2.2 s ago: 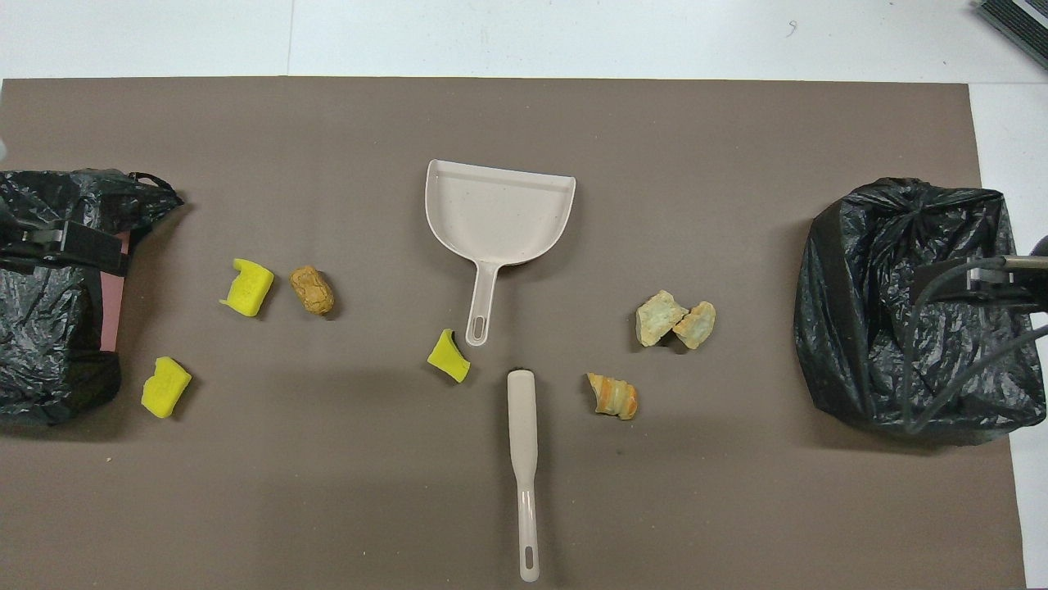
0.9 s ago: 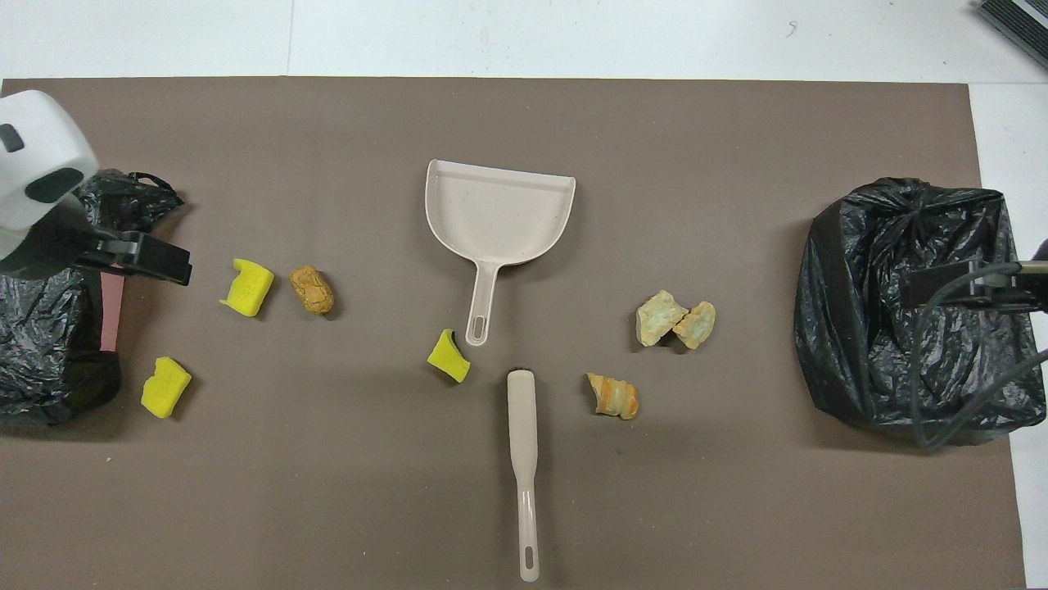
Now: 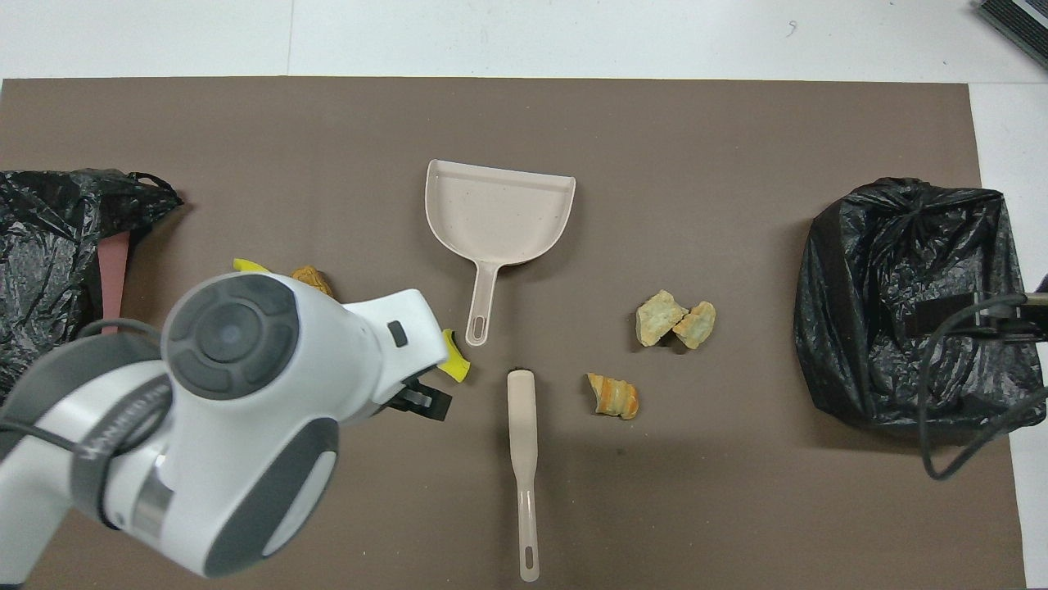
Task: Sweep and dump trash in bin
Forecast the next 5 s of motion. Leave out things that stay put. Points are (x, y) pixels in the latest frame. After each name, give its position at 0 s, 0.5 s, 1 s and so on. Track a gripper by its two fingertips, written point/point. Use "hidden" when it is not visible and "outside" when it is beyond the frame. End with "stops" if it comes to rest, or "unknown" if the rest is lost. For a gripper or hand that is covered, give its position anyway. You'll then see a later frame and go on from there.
beige hand brush: (524, 467) (524, 467) (524, 467) (519, 468) (501, 472) (376, 403) (246, 338) (172, 360) (139, 385) (173, 381) (209, 336)
notched yellow sponge piece: (247, 287) (247, 287) (247, 287) (247, 287) (247, 287) (247, 287) (247, 287) (247, 287) (247, 287) (249, 286) (267, 271)
yellow and green sponge piece: hidden (165, 387) (165, 387) (165, 387) (165, 387) (165, 387) (165, 387) (165, 387) (170, 381) (193, 356) (239, 314)
small yellow sponge wedge: (447, 356) (447, 356) (447, 356) (447, 356) (447, 356) (380, 289) (365, 275) stops
robot's left gripper: (440, 407)/(371, 381) (534, 471)/(474, 447) (550, 501)/(492, 478) (528, 498)/(504, 490) (476, 508)/(459, 503) (374, 438)/(355, 434) (260, 360)/(239, 361) (143, 398)/(121, 402) (143, 443)/(123, 447) (211, 379)/(193, 383) (241, 364)/(223, 364)
robot's right gripper: (994, 335)/(906, 329) (991, 338)/(904, 333) (988, 346)/(901, 340) (988, 347)/(901, 342) (986, 348)/(899, 343) (966, 347)/(880, 345) (807, 329)/(726, 330) (619, 328)/(550, 316) (531, 328)/(469, 313) (510, 322)/(450, 308) (505, 320)/(456, 309)

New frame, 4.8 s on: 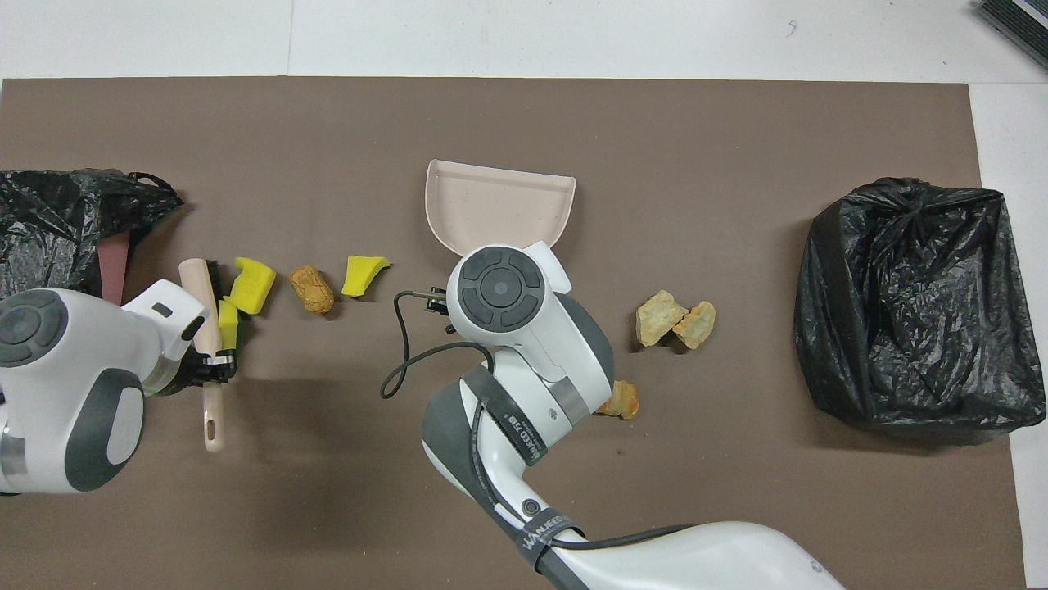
beige dustpan: (496, 226) (496, 225) (496, 215) (484, 269) (474, 330) (447, 338) (447, 338) (447, 338) (465, 312) (518, 269) (755, 243)
beige hand brush: (205, 349) (212, 316) (186, 308) (243, 308) (275, 313) (325, 329) (386, 367) (366, 356) (282, 318) (290, 318) (389, 383)
notched yellow sponge piece: (252, 285) (288, 251) (288, 251) (306, 248) (329, 253) (374, 267) (436, 298) (436, 298) (461, 273) (513, 225) (745, 196)
yellow and green sponge piece: (224, 325) (259, 298) (243, 297) (280, 301) (306, 302) (354, 317) (425, 352) (413, 349) (431, 334) (474, 289) (703, 264)
small yellow sponge wedge: (364, 274) (364, 274) (364, 274) (364, 274) (374, 275) (409, 279) (465, 293) (465, 293) (491, 268) (548, 224) (785, 196)
brown nugget: (313, 290) (316, 290) (316, 290) (324, 290) (340, 294) (385, 311) (457, 341) (455, 341) (479, 317) (526, 274) (761, 250)
robot's left gripper: (246, 365)/(229, 366) (210, 343)/(192, 344) (197, 335)/(179, 335) (245, 335)/(229, 334) (275, 340)/(259, 338) (335, 357)/(319, 354) (389, 393)/(373, 390) (342, 363)/(325, 363) (290, 343)/(274, 344) (322, 350)/(306, 350) (420, 411)/(403, 412)
robot's right gripper: (508, 321)/(452, 308) (491, 317)/(469, 312) (503, 299)/(481, 300) (565, 323)/(548, 339) (578, 350)/(570, 370) (543, 362)/(535, 382) (542, 362)/(535, 381) (543, 361)/(536, 381) (585, 334)/(575, 354) (694, 294)/(681, 315) (872, 284)/(860, 304)

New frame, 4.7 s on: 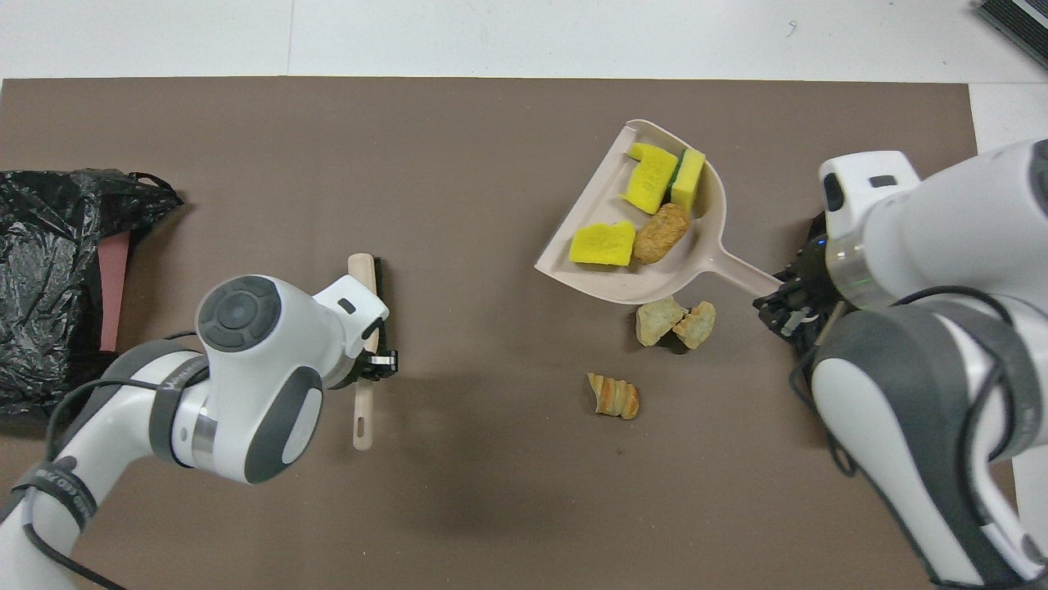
beige dustpan: (655, 226) (846, 258) (990, 302) (1033, 334) (1036, 341) (1038, 345) (1031, 394) (929, 372) (796, 320) (656, 240) (553, 177)
beige hand brush: (364, 346) (412, 417) (437, 454) stops
notched yellow sponge piece: (650, 177) (831, 212) (961, 259) (991, 295) (977, 314) (955, 333) (955, 320) (956, 315) hidden (955, 315) (955, 315)
yellow and green sponge piece: (603, 244) (793, 283) (933, 334) (973, 377) (951, 383) (906, 374) (906, 374) hidden hidden (906, 374) (906, 374)
small yellow sponge wedge: (688, 177) (874, 213) (1006, 255) (1036, 287) (1015, 322) (978, 369) (980, 351) (981, 344) hidden (982, 346) (982, 346)
brown nugget: (661, 233) (852, 265) (989, 308) (1021, 341) (994, 365) (950, 395) stops
robot's left gripper: (368, 368)/(351, 369) (449, 454)/(432, 456) (450, 470)/(429, 474) (449, 391)/(389, 407) (394, 291)/(334, 305) (283, 256)/(218, 263) (184, 246)/(110, 249) (129, 280)/(43, 279) (99, 295)/(7, 295) stops
robot's right gripper: (770, 284)/(757, 304) (971, 292)/(960, 314) outside outside outside outside outside outside (885, 352)/(870, 378) (715, 289)/(695, 307) (586, 268)/(563, 274)

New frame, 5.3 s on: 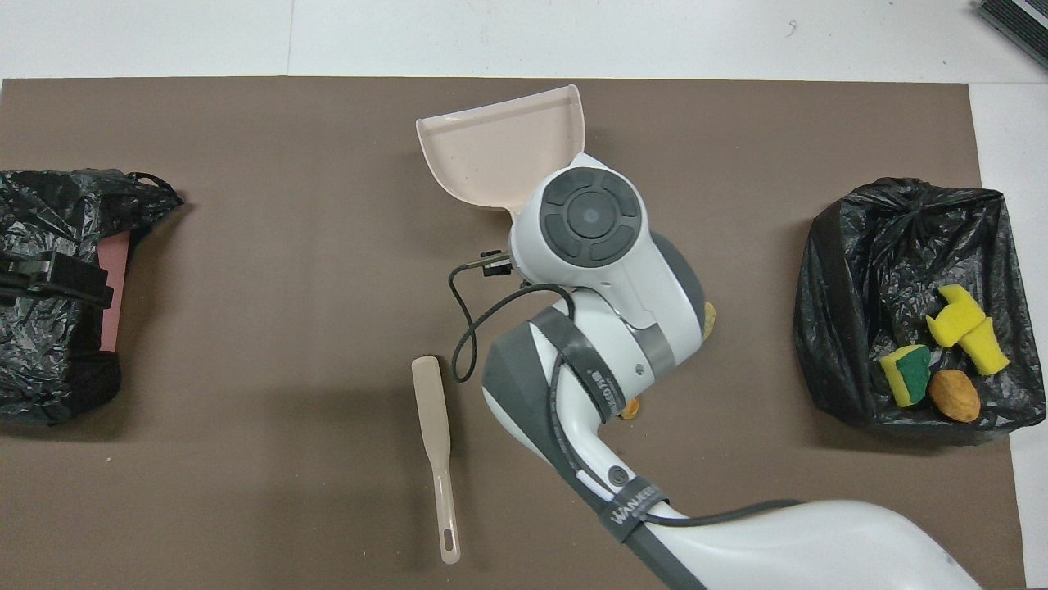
beige dustpan: (509, 161) (442, 197) (439, 198) (439, 198) (439, 198) (439, 198) (439, 198) (439, 198) (418, 184) (384, 174) (382, 222)
beige hand brush: (437, 454) (437, 454) (437, 454) (437, 454) (437, 454) (437, 454) (437, 454) (437, 454) (484, 437) (582, 401) (702, 367)
robot's left gripper: (99, 296)/(8, 295) (100, 296)/(8, 295) (99, 296)/(8, 294) (152, 249)/(62, 242) (299, 231)/(223, 223) (397, 231)/(331, 229) (444, 247)/(382, 246) (452, 263)/(421, 263) (428, 245)/(408, 244) (357, 238)/(337, 233) (319, 271)/(305, 256)
robot's right gripper: (504, 260)/(481, 262) (454, 288)/(433, 288) (465, 282)/(415, 282) (469, 341)/(401, 345) (476, 467)/(411, 483) (483, 503)/(421, 521) (466, 501)/(429, 512) (459, 502)/(442, 507) (500, 488)/(482, 492) (608, 457)/(589, 460) (724, 419)/(704, 421)

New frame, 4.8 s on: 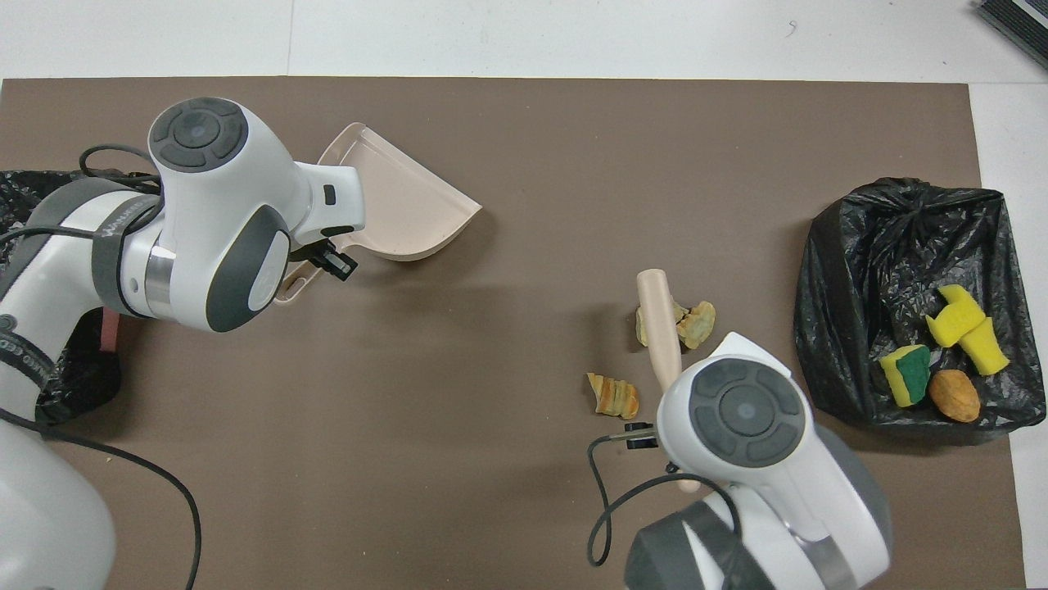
beige dustpan: (382, 206) (382, 249) (395, 279) (444, 333) (476, 364) (483, 370) (490, 376) (493, 377) (486, 381) (490, 390) (495, 393)
beige hand brush: (670, 375) (755, 352) (754, 350) (681, 359) (627, 360) (668, 359) (614, 378) (569, 392) (628, 418) (608, 429) (566, 426)
larger pale bread piece: (658, 318) (658, 318) (658, 318) (601, 322) (556, 319) (554, 315) (541, 323) (498, 331) (486, 337) (490, 346) (493, 350)
smaller pale bread piece: (696, 325) (696, 325) (696, 325) (638, 337) (590, 340) (585, 332) (569, 350) (520, 366) (505, 374) (508, 384) (506, 387)
striped croissant piece: (612, 395) (612, 395) (612, 395) (612, 395) (612, 395) (612, 395) (601, 404) (597, 408) (599, 407) (559, 413) (524, 422)
robot's left gripper: (335, 264)/(318, 252) (300, 280)/(294, 261) (322, 313)/(321, 293) (369, 356)/(369, 335) (397, 387)/(395, 367) (402, 389)/(400, 368) (409, 393)/(407, 372) (411, 391)/(410, 370) (402, 383)/(403, 362) (411, 400)/(411, 379) (404, 391)/(403, 371)
robot's right gripper: (684, 431)/(664, 433) (776, 400)/(757, 403) (761, 395)/(744, 398) (680, 412)/(663, 414) (642, 403)/(625, 406) (705, 413)/(687, 416) (634, 430)/(618, 435) (579, 454)/(562, 459) (679, 470)/(661, 473) (627, 488)/(610, 491) (571, 482)/(554, 485)

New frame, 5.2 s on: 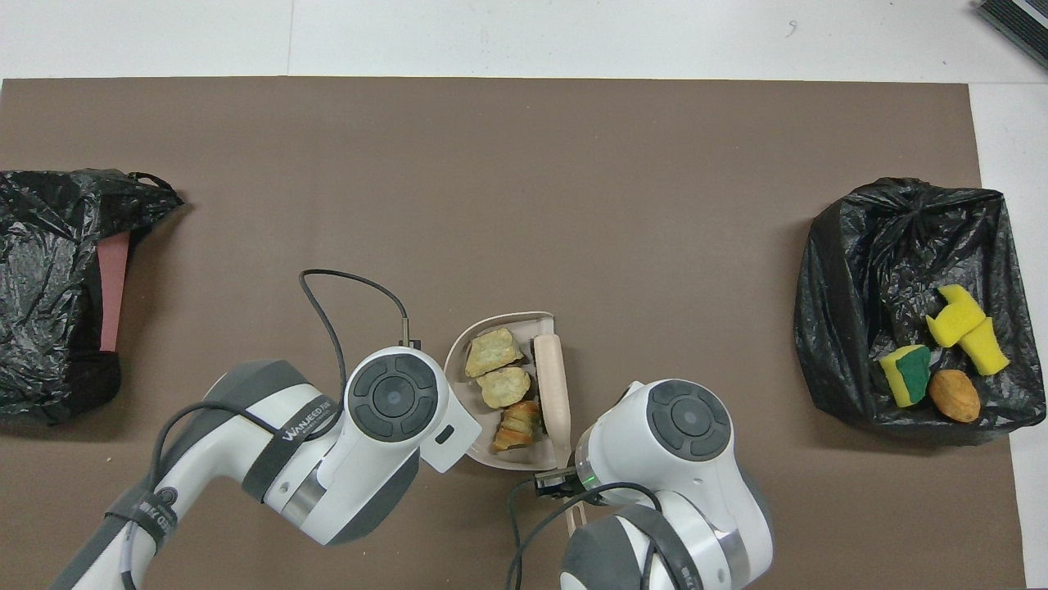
beige dustpan: (495, 393) (401, 297) (334, 262) (248, 239) (142, 242) (51, 260) (6, 268) (7, 270) hidden hidden (75, 202)
beige hand brush: (558, 424) (578, 435) (514, 463) (493, 473) stops
larger pale bread piece: (493, 351) (397, 259) (330, 223) (246, 199) (144, 199) (84, 211) hidden hidden (13, 243) stops
smaller pale bread piece: (503, 387) (411, 293) (345, 260) (261, 239) (157, 240) (93, 254) hidden (25, 258) (60, 248) (61, 249) hidden
striped croissant piece: (518, 426) (430, 334) (366, 304) (285, 285) (181, 289) (118, 303) hidden (24, 306) (52, 308) stops
robot's left gripper: (391, 375)/(390, 355) (320, 319)/(317, 299) (237, 280)/(235, 258) (132, 259)/(131, 235) outside outside outside outside outside outside outside
robot's right gripper: (587, 479)/(569, 482) (597, 493)/(576, 493) (518, 525)/(499, 526) (501, 530)/(483, 531) (500, 529)/(482, 530) (509, 528)/(477, 529) (520, 517)/(458, 521) (539, 460)/(474, 461) (609, 391)/(539, 390) (693, 326)/(618, 324) (812, 299)/(729, 295)

